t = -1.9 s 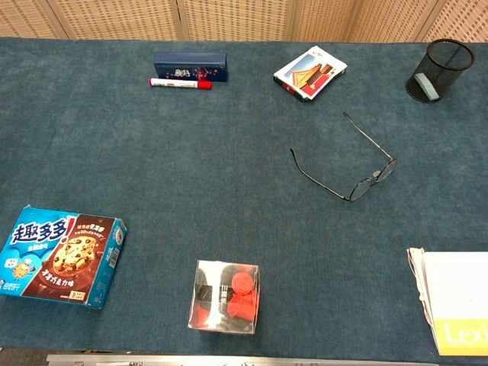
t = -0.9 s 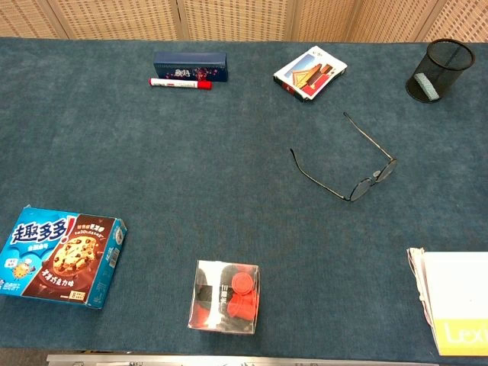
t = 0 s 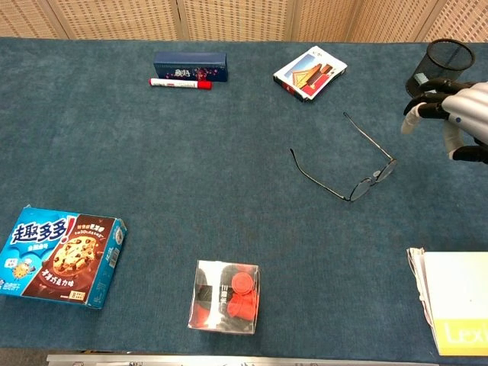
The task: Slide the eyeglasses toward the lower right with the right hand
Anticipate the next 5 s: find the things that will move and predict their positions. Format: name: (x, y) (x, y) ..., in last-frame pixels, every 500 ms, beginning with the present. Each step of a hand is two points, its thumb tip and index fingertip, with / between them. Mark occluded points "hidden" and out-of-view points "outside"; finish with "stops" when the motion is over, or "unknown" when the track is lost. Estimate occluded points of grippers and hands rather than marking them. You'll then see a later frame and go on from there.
thin-framed eyeglasses: (357, 171) (357, 171) (357, 171) (357, 171) (357, 169) (392, 200) (395, 196) (394, 188) (397, 189) stops
right robot hand: (447, 130)/(405, 132) (413, 148)/(369, 145) (394, 160)/(357, 159) (390, 172)/(357, 170) (398, 186)/(364, 185) (414, 207)/(378, 206) (418, 211)/(381, 209) (416, 210)/(380, 208) (415, 209)/(377, 207) (420, 202)/(365, 193) (445, 151)/(390, 120)

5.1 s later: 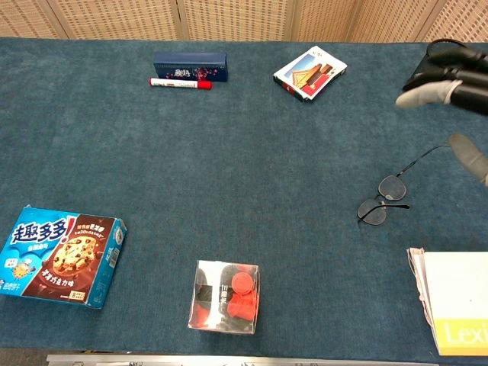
thin-framed eyeglasses: (397, 190) (397, 190) (397, 190) (397, 190) (397, 190) (396, 190) (392, 192) (393, 194) (393, 194) (392, 195) (388, 197)
right robot hand: (451, 138)/(397, 103) (477, 98)/(459, 8) (486, 107)/(473, 21) (486, 116)/(465, 44) (472, 123)/(448, 59) (451, 136)/(424, 77) (431, 148)/(401, 92) (432, 153)/(403, 95) (438, 141)/(409, 83) (419, 148)/(390, 94) (408, 161)/(376, 111)

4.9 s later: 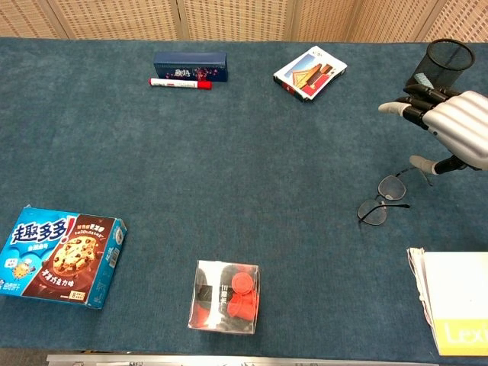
right robot hand: (410, 159)/(379, 108) (397, 172)/(365, 124) (394, 178)/(362, 133) (393, 182)/(360, 138) (392, 184)/(359, 141) (395, 171)/(362, 122) (394, 165)/(355, 104) (381, 187)/(333, 131) (375, 196)/(326, 147) (385, 189)/(341, 141) (400, 182)/(359, 134)

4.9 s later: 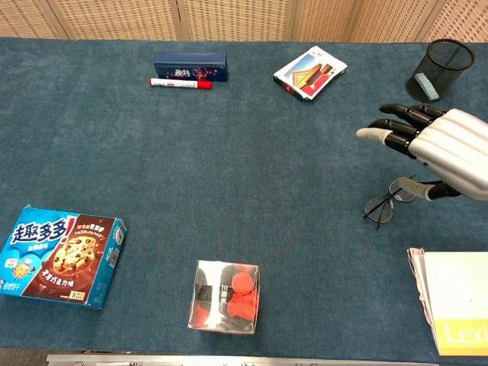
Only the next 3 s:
right robot hand: (398, 181)/(357, 133) (406, 182)/(367, 135) (405, 180)/(367, 135) (403, 181)/(366, 137) (402, 183)/(365, 142) (402, 185)/(366, 145) (403, 186)/(367, 147)

